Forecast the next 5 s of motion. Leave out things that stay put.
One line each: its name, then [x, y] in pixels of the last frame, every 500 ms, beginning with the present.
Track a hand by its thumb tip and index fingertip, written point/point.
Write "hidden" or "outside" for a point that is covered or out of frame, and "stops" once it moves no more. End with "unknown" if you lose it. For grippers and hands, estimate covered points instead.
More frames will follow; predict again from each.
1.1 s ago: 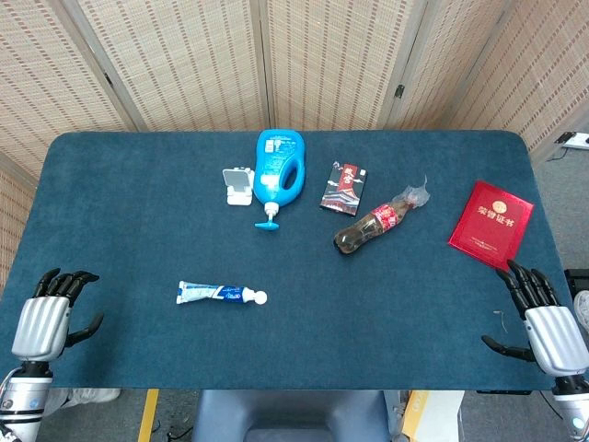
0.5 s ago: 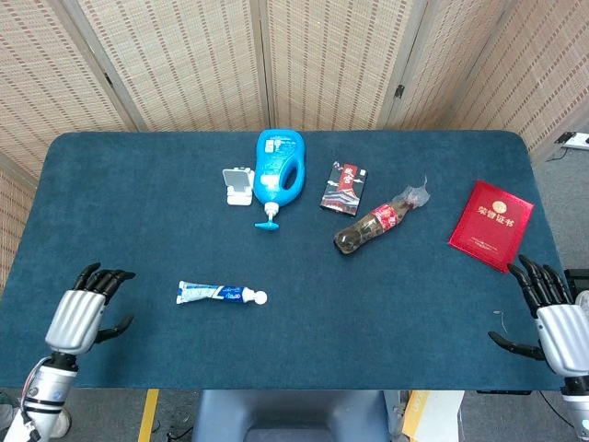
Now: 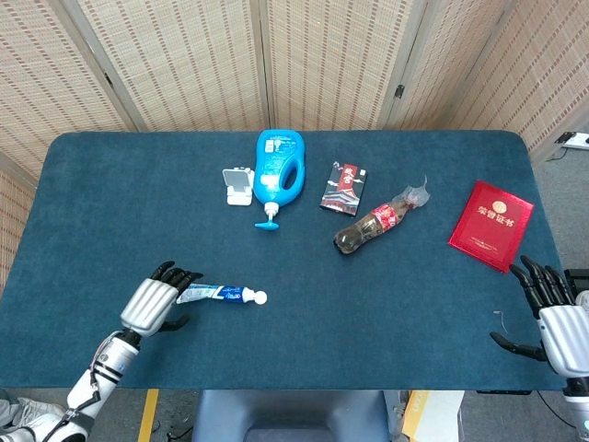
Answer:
blue and white toothpaste tube: [219, 294] [219, 294] [219, 294] [221, 289] [224, 278] [250, 282] [270, 284] [277, 285] [278, 287] [269, 287] [260, 281]
left robot hand: [189, 317]/[202, 275] [205, 311]/[219, 277] [212, 303]/[221, 281] [215, 297]/[219, 279] [216, 287]/[222, 269] [240, 291]/[248, 272] [259, 293]/[266, 273] [266, 294]/[273, 274] [268, 296]/[276, 276] [261, 296]/[269, 277] [253, 291]/[259, 271]
right robot hand: [491, 333]/[511, 265] [494, 333]/[515, 265] [497, 334]/[518, 266] [496, 334]/[518, 265] [469, 328]/[482, 259] [409, 309]/[404, 240] [352, 302]/[336, 236] [328, 296]/[307, 229] [319, 292]/[297, 225] [315, 295]/[295, 225] [310, 313]/[296, 232]

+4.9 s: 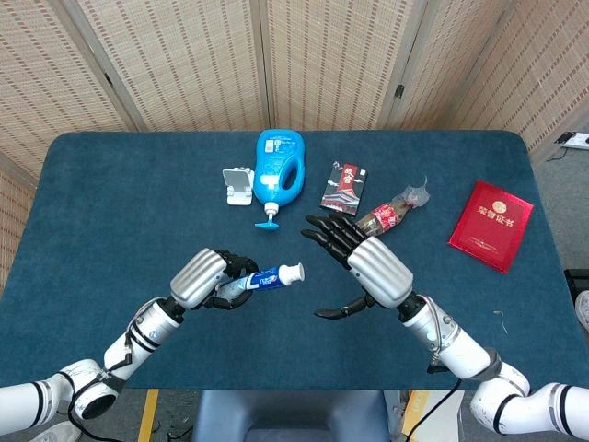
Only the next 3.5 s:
blue and white toothpaste tube: [258, 281] [267, 281] [267, 280] [265, 280] [261, 278] [252, 280] [241, 285] [235, 277]
left robot hand: [251, 291]/[257, 271] [260, 291]/[267, 271] [264, 289]/[270, 269] [262, 288]/[269, 268] [257, 288]/[264, 267] [243, 289]/[250, 271] [230, 292]/[242, 269] [216, 290]/[239, 245]
right robot hand: [314, 313]/[301, 231] [295, 312]/[275, 236] [274, 314]/[252, 238] [266, 313]/[244, 238] [269, 314]/[248, 238] [299, 307]/[282, 228] [342, 293]/[333, 213] [364, 285]/[360, 209]

